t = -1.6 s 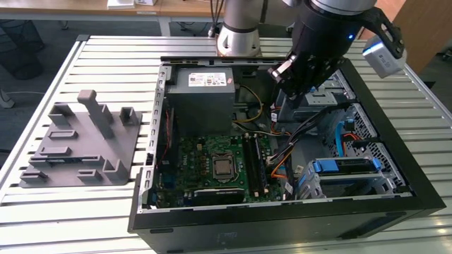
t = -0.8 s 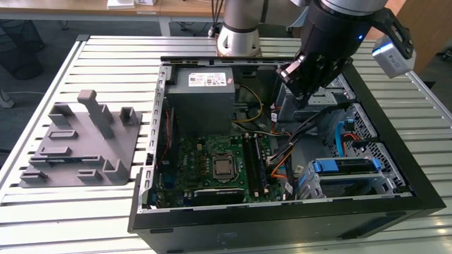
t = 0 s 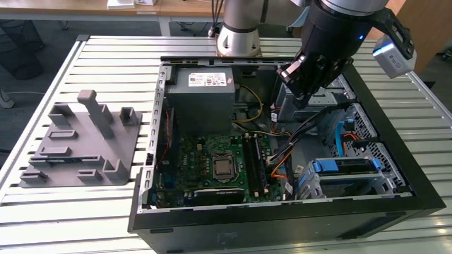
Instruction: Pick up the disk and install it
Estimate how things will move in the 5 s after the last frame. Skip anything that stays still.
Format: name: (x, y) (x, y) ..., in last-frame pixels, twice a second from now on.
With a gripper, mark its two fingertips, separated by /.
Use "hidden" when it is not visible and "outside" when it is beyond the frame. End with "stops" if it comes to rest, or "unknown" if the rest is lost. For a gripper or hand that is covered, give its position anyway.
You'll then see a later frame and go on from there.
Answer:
gripper: (299, 105)/(298, 105) (299, 106)/(298, 106) (299, 106)/(299, 106) (299, 106)/(299, 106) (299, 107)/(299, 107) (301, 111)/(300, 111) (302, 114)/(302, 114) (312, 114)/(312, 114) (313, 113)/(313, 113) (316, 107)/(316, 107) (316, 107)/(316, 107)

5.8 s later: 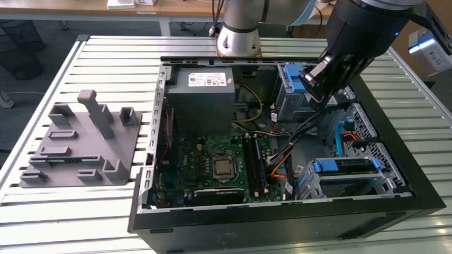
gripper: (316, 108)/(315, 108) (315, 108)/(315, 109) (315, 108)/(315, 109) (315, 108)/(314, 109) (315, 109)/(315, 109) (316, 112)/(316, 112) (319, 115)/(318, 116) (325, 116)/(325, 116) stops

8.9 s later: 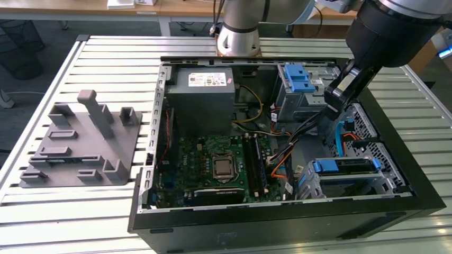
gripper: (330, 115)/(330, 115) (338, 115)/(338, 115) (348, 115)/(348, 116) (348, 115)/(348, 115) (347, 113)/(347, 113) (346, 110)/(346, 110) (353, 110)/(353, 110) (356, 111)/(356, 111) stops

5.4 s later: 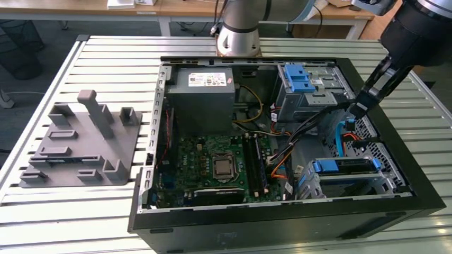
gripper: (357, 113)/(357, 113) (357, 114)/(357, 114) (358, 117)/(358, 118) (360, 122)/(360, 122) (361, 122)/(361, 123) (363, 125)/(363, 125) (364, 128)/(364, 128) stops

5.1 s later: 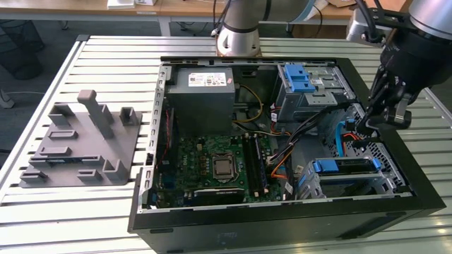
gripper: (364, 131)/(364, 132) (364, 131)/(364, 132) (363, 132)/(363, 132) (362, 133)/(362, 133) (363, 134)/(363, 135) (362, 133)/(363, 137) (361, 132)/(364, 139) (361, 133)/(365, 140) (363, 135)/(366, 142) (362, 137)/(366, 144) (361, 138)/(364, 145)

